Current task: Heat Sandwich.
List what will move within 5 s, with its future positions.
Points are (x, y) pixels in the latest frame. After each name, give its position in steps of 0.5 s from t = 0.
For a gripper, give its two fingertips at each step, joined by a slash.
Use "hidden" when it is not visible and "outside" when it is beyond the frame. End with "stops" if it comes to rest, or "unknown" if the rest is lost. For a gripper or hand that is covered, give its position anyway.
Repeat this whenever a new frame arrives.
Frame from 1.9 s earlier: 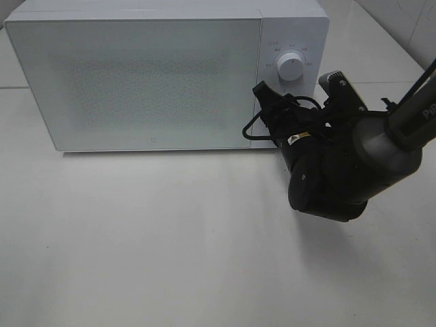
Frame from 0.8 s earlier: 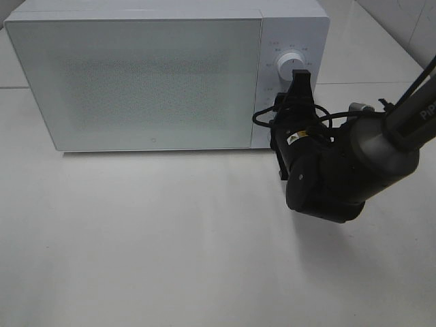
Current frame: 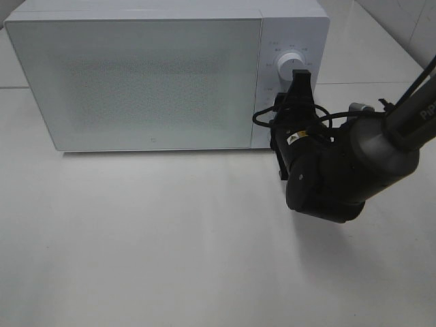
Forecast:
black gripper: (285, 102)/(282, 117) (286, 93)/(280, 131) (287, 87)/(281, 144) (277, 107)/(285, 162) (258, 135)/(266, 175) (254, 170)/(247, 201) (296, 223)/(281, 258) (393, 286)/(374, 299) outside outside outside

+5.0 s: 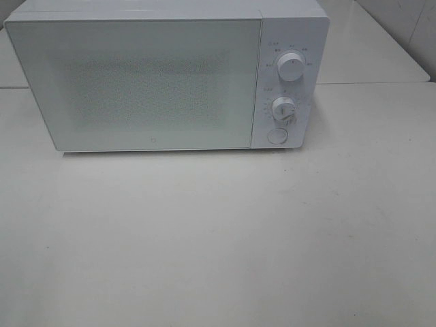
black gripper: outside outside outside (413, 68)/(410, 83) (378, 101)/(371, 121) (319, 136)/(306, 159) (297, 141)/(289, 160) (301, 135)/(304, 147) (301, 136)/(303, 148) (302, 138)/(303, 149) (282, 136)/(283, 145)

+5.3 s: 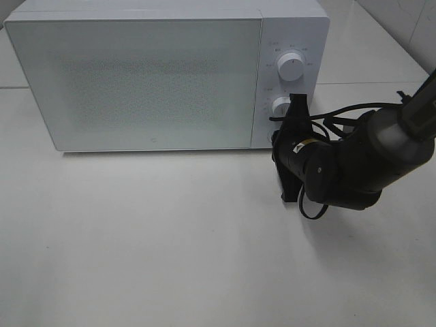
white microwave door: (142, 84) (142, 84) (142, 84) (142, 84) (132, 99) (109, 136) (83, 155) stops
black gripper: (277, 136)/(277, 143) (277, 134)/(277, 141) (276, 133)/(276, 141) (276, 133)/(276, 141) (275, 133)/(275, 140) (275, 133)/(275, 140) (275, 133)/(275, 140) (275, 133)/(275, 141) (275, 139)/(274, 149) (263, 150)/(266, 168) (238, 154)/(258, 192)

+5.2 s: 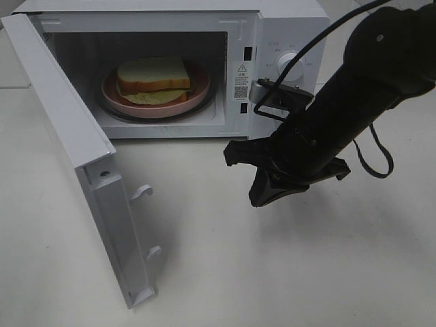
black gripper: (228, 155)/(255, 202) (268, 186)/(305, 203) (286, 198)/(334, 203) (296, 211)/(334, 198) (267, 166)/(301, 161) (226, 149)/(252, 145) (193, 138)/(213, 140) (182, 128)/(199, 129) (172, 116)/(187, 125) (170, 112)/(178, 132) (170, 107)/(174, 123)

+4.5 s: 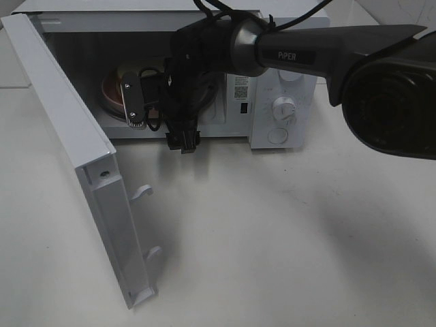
pink plate with sandwich: (156, 89) (156, 89) (158, 88) (158, 88) (159, 90) (161, 94) (161, 98) (156, 99) (168, 106) (189, 117) (219, 132)
black gripper: (170, 112)/(178, 132) (170, 107)/(174, 123) (170, 106)/(172, 114) (170, 106)/(172, 114) (173, 107)/(174, 115) (179, 111)/(180, 119) (184, 114)/(186, 122) (187, 115)/(188, 123) (208, 122)/(210, 130) (238, 132)/(239, 140) (276, 147)/(277, 157)

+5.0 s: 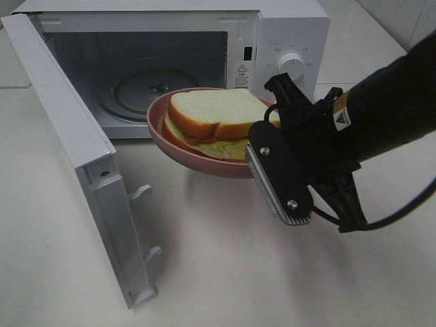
pink plate with sandwich: (219, 132) (267, 146) (314, 156) (366, 154) (417, 153) hidden hidden hidden hidden (435, 202) (435, 204)
black gripper: (276, 147)/(277, 157) (332, 163)/(332, 174) (386, 175)/(385, 188) (414, 174)/(414, 187) outside outside outside (428, 198)/(426, 210) (423, 208)/(421, 220) (419, 214)/(414, 229) (419, 207)/(407, 228)

